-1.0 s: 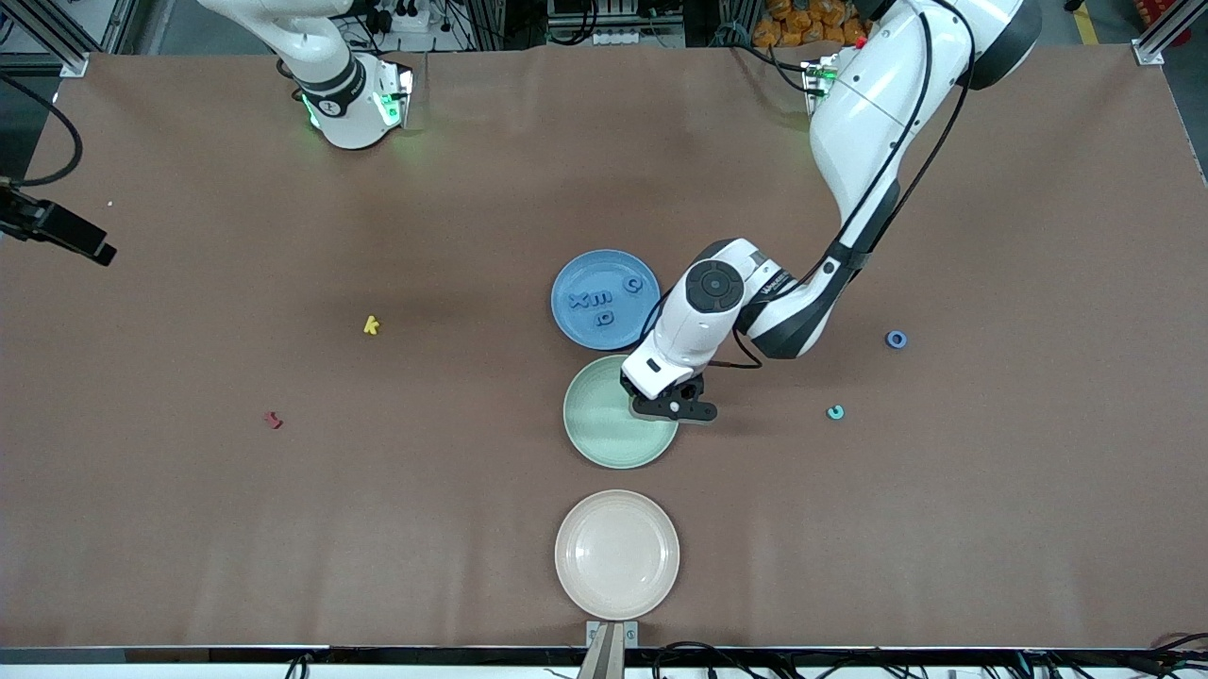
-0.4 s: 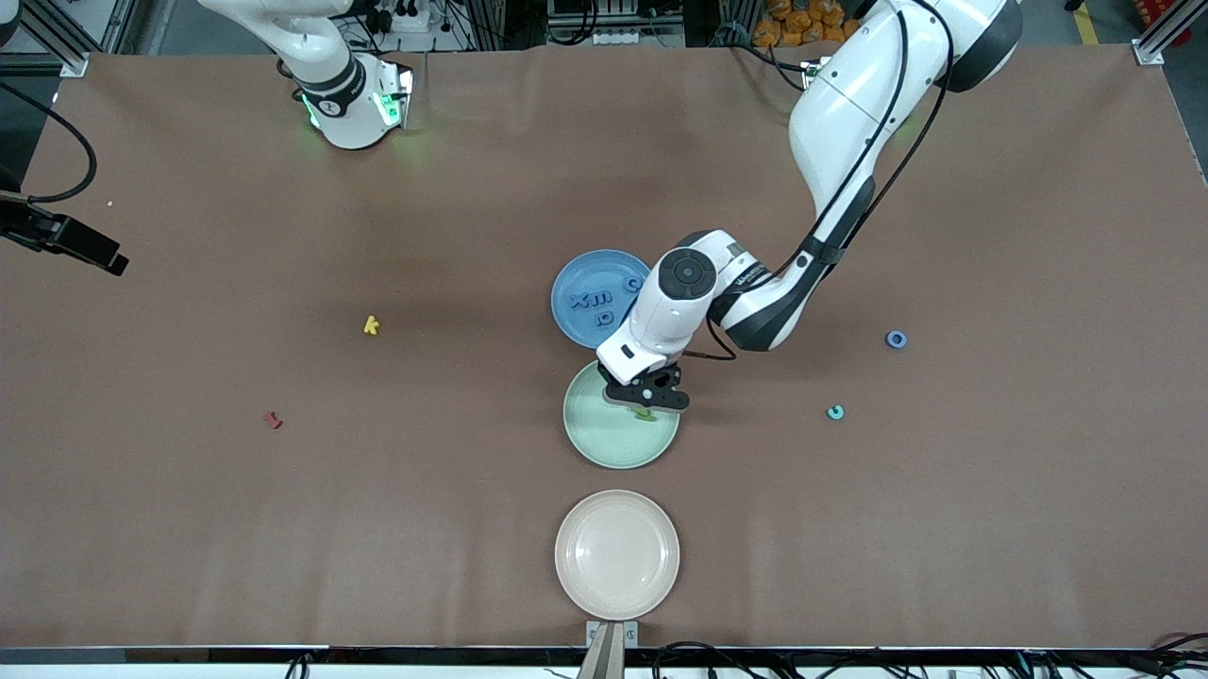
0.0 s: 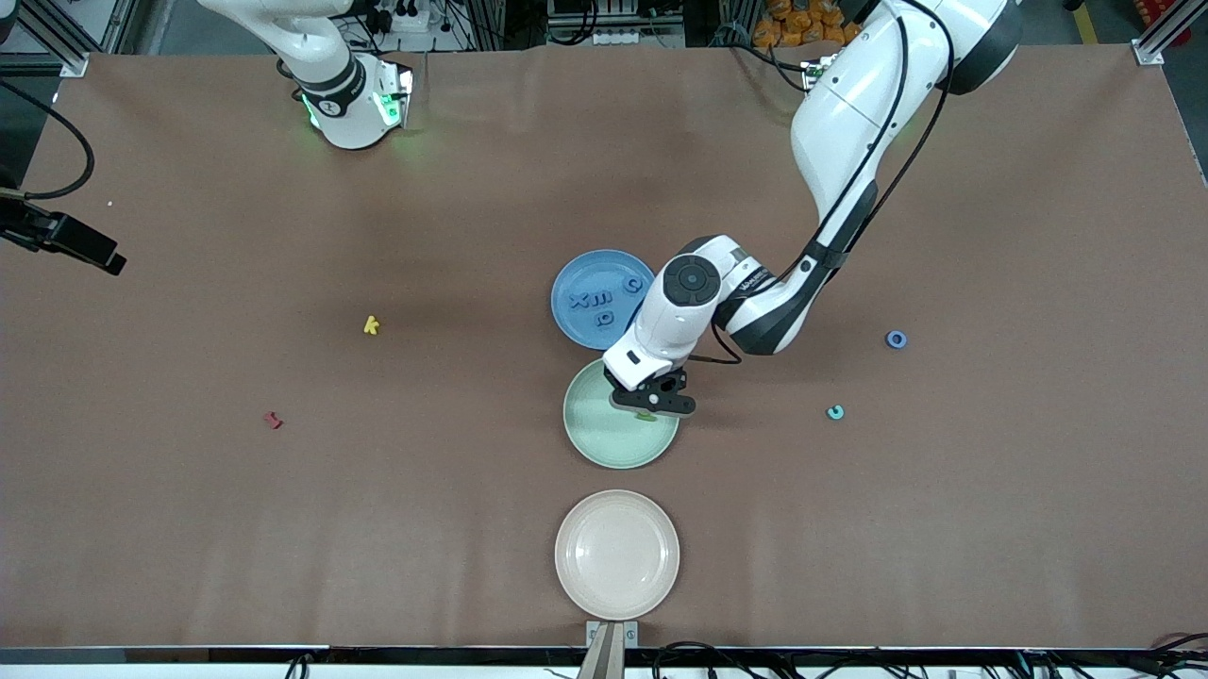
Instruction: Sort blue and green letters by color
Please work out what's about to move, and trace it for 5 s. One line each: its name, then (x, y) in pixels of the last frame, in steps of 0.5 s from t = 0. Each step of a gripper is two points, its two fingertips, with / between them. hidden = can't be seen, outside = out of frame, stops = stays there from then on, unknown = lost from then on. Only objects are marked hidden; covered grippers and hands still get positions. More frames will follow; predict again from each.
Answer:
robot's left gripper: (626, 394)/(640, 396) (616, 394)/(655, 399) (625, 418)/(678, 423) (692, 439)/(751, 438) (769, 432)/(833, 423) (847, 400)/(918, 390) (946, 377)/(1018, 370) (998, 323)/(1073, 320) (1037, 274)/(1121, 275) (1042, 266)/(1127, 269) (1038, 264)/(1123, 267)
robot's right gripper: (46, 246)/(120, 267) (50, 248)/(127, 262) (75, 250)/(149, 261) (78, 251)/(152, 261) (81, 253)/(155, 263) (92, 254)/(167, 262) stops

